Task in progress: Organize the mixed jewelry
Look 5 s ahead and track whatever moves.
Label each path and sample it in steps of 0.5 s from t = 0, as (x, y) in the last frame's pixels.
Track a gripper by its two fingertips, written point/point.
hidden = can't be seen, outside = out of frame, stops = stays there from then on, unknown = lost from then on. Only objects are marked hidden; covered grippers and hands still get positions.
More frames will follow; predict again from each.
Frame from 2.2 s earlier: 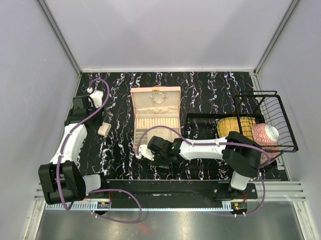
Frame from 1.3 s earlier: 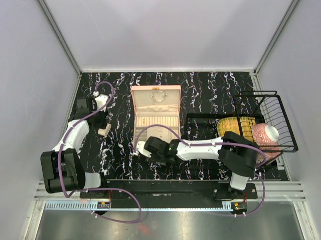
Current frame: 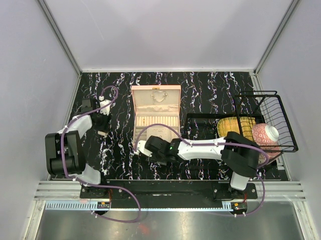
small beige cushion: (104, 130) (108, 129) (126, 122) (148, 122) (160, 125) (165, 127) (170, 130) (172, 133) (173, 135) stops
robot's left gripper: (100, 127)/(109, 130) (105, 128)/(110, 130) (118, 116)/(123, 119) (145, 118)/(148, 123) (161, 117)/(167, 119) (164, 124)/(171, 124) (167, 128)/(175, 128) (169, 133)/(176, 133) (169, 135)/(177, 134) (170, 135)/(177, 135) (169, 134)/(181, 134)
robot's right gripper: (160, 159)/(162, 151) (159, 157)/(161, 148) (164, 131)/(168, 121) (166, 129)/(170, 119) (192, 101)/(202, 94) (197, 100)/(207, 94) (196, 101)/(206, 95) (195, 102)/(205, 96) (195, 106)/(205, 100) stops

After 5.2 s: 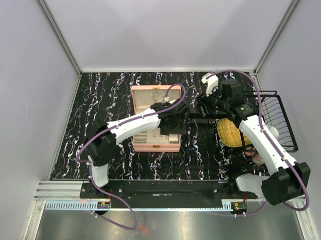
pink jewelry box with hinged lid: (156, 119) (156, 119) (156, 119) (156, 119) (156, 119) (156, 119) (156, 119) (156, 120) (157, 124) (157, 130) (156, 131)
robot's left gripper: (169, 134)/(182, 134) (168, 134)/(181, 133) (166, 123)/(181, 125) (147, 105)/(163, 108) (118, 103)/(134, 105) (129, 101)/(140, 103) (137, 95)/(145, 100) (139, 97)/(146, 103) (136, 97)/(143, 105) (133, 109)/(141, 118) (143, 119)/(152, 131)
robot's right gripper: (196, 108)/(205, 101) (195, 108)/(205, 101) (196, 107)/(206, 101) (197, 107)/(211, 99) (195, 113)/(209, 105) (192, 117)/(206, 109) stops

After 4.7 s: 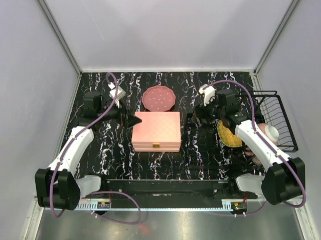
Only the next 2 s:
robot's left gripper: (133, 111)/(142, 120) (145, 121)/(154, 134) (150, 123)/(157, 138) (146, 121)/(154, 136) (121, 99)/(136, 108)
robot's right gripper: (193, 119)/(206, 110) (193, 119)/(206, 110) (193, 119)/(206, 110) (193, 119)/(207, 110) (195, 105)/(209, 95)

